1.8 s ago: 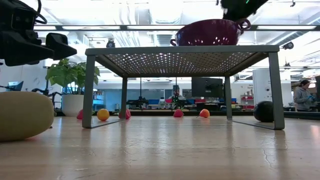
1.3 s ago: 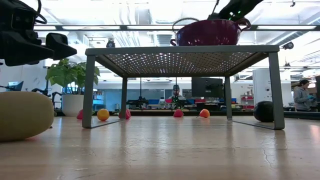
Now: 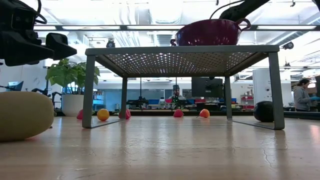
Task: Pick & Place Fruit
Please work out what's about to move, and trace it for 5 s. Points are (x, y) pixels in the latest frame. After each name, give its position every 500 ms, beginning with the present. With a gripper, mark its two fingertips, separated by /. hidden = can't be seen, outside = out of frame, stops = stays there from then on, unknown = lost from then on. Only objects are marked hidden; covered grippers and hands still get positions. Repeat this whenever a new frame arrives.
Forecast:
small red-orange apple: (205, 114) (205, 114) (205, 114) (205, 114) (205, 114) (205, 114) (205, 114) (205, 114) (226, 113) (243, 113) (242, 114)
robot's right gripper: (210, 77)/(211, 79) (208, 83)/(209, 85) (208, 91)/(208, 92) (205, 92)/(205, 93) (200, 97)/(200, 99) (208, 100)/(207, 102) (209, 102)/(207, 105) (203, 102)/(201, 104) (206, 108)/(204, 110) (208, 113)/(206, 114) (208, 105)/(206, 106)

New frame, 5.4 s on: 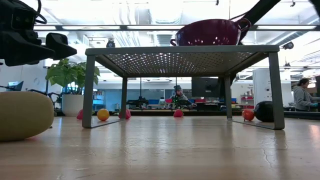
robot's right gripper: (221, 94)/(221, 96) (238, 70)/(238, 73) (252, 61)/(251, 66) (264, 73)/(263, 76) (265, 82)/(268, 86) (261, 91)/(268, 94) (248, 80)/(255, 85) (268, 60)/(264, 67) (295, 67)/(285, 70) (284, 87)/(276, 82) (278, 101)/(270, 90)

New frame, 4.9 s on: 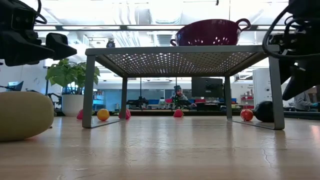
dark avocado: (266, 111) (266, 111) (268, 111) (273, 107) (286, 94) (295, 84) hidden hidden (204, 28) hidden hidden
purple colander: (209, 35) (209, 35) (202, 37) (198, 37) stops
robot's right gripper: (281, 99)/(272, 89) (268, 108)/(261, 97) (273, 122)/(263, 109) (277, 119)/(269, 111) (289, 109)/(281, 106) (301, 76)/(289, 84) outside/(269, 16) outside (199, 25)/(199, 33) (203, 42)/(204, 48) (205, 45)/(205, 51)

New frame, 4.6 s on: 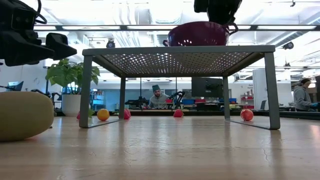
robot's right gripper: (204, 44)/(204, 50) (205, 44)/(205, 51) (204, 19)/(202, 31) outside/(238, 6) (254, 39)/(263, 43) (265, 71)/(280, 71) (250, 85)/(260, 86) (251, 96)/(255, 96) (250, 97)/(249, 99) (251, 100)/(247, 101) (252, 105)/(246, 106)

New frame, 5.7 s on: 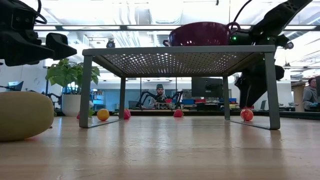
small red-orange apple: (247, 115) (247, 115) (247, 115) (247, 115) (247, 115) (247, 115) (247, 115) (247, 115) (246, 114) (246, 112) (245, 96)
gray metal rack: (179, 82) (179, 82) (178, 82) (178, 82) (178, 82) (176, 82) (174, 82) (173, 82) (171, 82) stops
purple colander: (200, 37) (200, 37) (200, 37) (199, 37) (199, 37) (199, 36) (199, 35) (196, 35) (193, 36) stops
robot's right gripper: (247, 107)/(241, 108) (243, 101)/(239, 104) (248, 108)/(242, 109) (247, 107)/(241, 108) (250, 98)/(247, 100) (254, 108)/(250, 111) (251, 116)/(247, 117) (248, 117)/(244, 118) (248, 117)/(244, 119) (245, 117)/(243, 117) (247, 102)/(245, 103)

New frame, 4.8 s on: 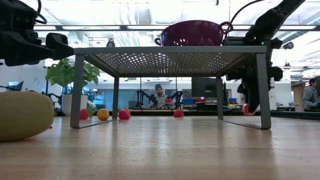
small red-orange apple: (250, 109) (238, 75) (226, 28) (206, 9) (199, 24) hidden hidden hidden hidden hidden hidden
robot's right gripper: (250, 113)/(248, 114) (238, 79)/(237, 80) (218, 32)/(217, 35) (205, 10)/(201, 15) (199, 28)/(195, 32) (205, 24)/(199, 33) (202, 1)/(200, 6) (210, 28)/(211, 30) (206, 59)/(208, 59) (186, 74)/(186, 75) (177, 88)/(178, 90)

